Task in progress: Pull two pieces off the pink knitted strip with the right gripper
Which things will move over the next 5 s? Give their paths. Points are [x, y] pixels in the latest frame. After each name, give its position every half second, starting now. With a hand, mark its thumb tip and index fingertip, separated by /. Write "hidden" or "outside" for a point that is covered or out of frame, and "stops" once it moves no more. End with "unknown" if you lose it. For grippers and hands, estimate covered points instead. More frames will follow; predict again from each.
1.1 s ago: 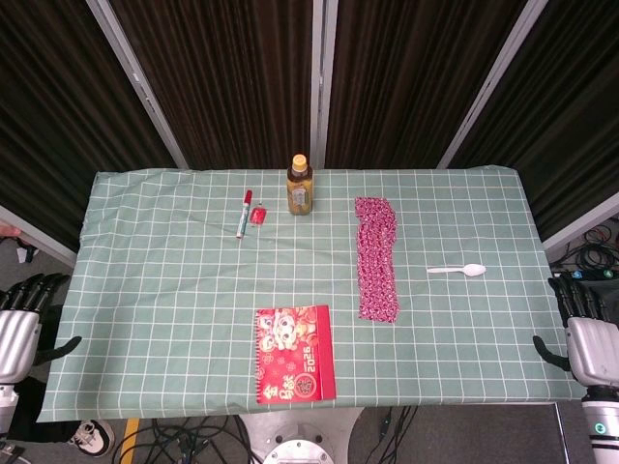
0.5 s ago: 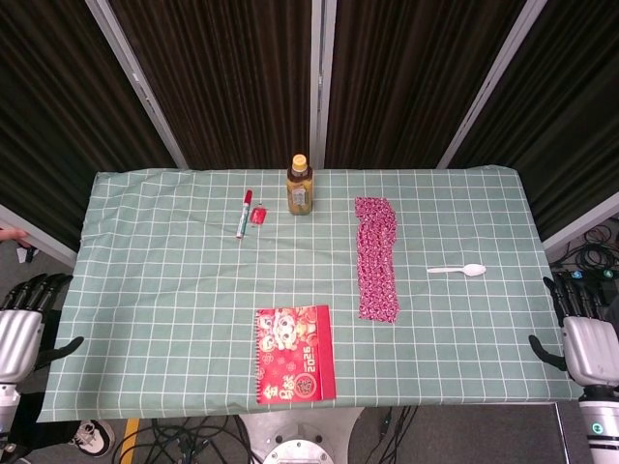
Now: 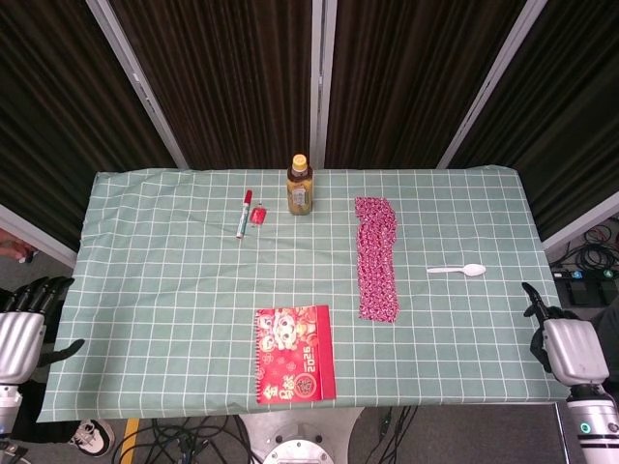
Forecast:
pink patterned piece: [378, 310] [378, 310] [378, 310] [378, 310] [379, 309] [401, 309] [433, 313] [453, 317] stops
pink patterned piece: [378, 305] [378, 305] [378, 305] [378, 305] [378, 305] [389, 304] [390, 304] [390, 304] [390, 304] [390, 304] [399, 314]
left robot hand: [84, 341]/[74, 279] [83, 341]/[72, 280] [80, 340]/[69, 280] [75, 339]/[64, 278] [73, 340]/[62, 279] [76, 341]/[66, 279] [80, 342]/[70, 281] [80, 341]/[69, 281] [76, 341]/[64, 280] stops
right robot hand: [534, 346]/[522, 282] [487, 355]/[466, 304] [441, 354]/[417, 311] [406, 344]/[384, 306] [401, 343]/[381, 308] [423, 345]/[403, 308] [453, 350]/[436, 313] [459, 348]/[441, 309] [433, 337]/[413, 297] [410, 334]/[393, 300] [421, 347]/[402, 310]

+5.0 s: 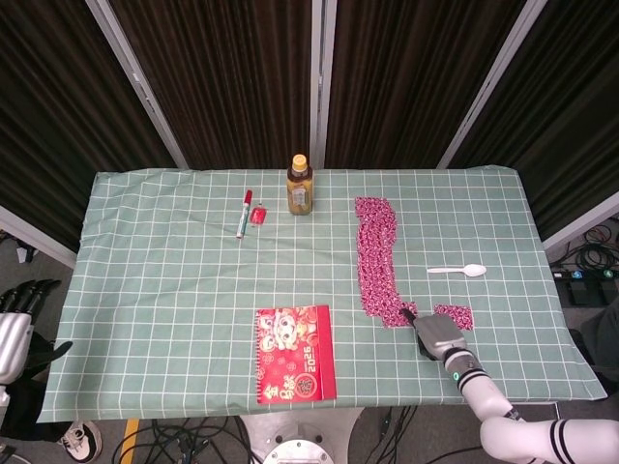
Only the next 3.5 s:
pink patterned piece: [399, 314] [411, 324] [413, 326] [413, 328] [417, 343] [424, 355] stops
left robot hand: [72, 343]/[60, 281] [78, 342]/[68, 281] [80, 341]/[70, 281] [76, 342]/[65, 281] [78, 343]/[68, 282] [79, 343]/[69, 282] [80, 341]/[70, 280] [82, 339]/[73, 278]
right robot hand: [421, 347]/[402, 310] [443, 367]/[423, 330] [442, 364]/[421, 322] [433, 363]/[413, 323] [439, 379]/[416, 338] [447, 382]/[422, 338] [463, 352]/[441, 298] [510, 328]/[508, 268]

